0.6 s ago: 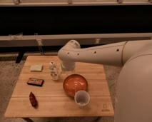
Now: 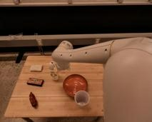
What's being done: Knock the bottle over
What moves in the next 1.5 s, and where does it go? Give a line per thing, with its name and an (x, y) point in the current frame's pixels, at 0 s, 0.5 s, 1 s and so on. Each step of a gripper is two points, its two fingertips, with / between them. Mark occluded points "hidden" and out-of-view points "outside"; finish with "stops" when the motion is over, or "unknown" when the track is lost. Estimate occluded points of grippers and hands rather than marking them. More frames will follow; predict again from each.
white plastic bottle: (54, 71) (53, 70) (49, 70) (41, 72)
robot's right gripper: (55, 72)/(68, 69) (56, 68)/(68, 64) (52, 66)/(63, 62) (45, 68)/(56, 63)

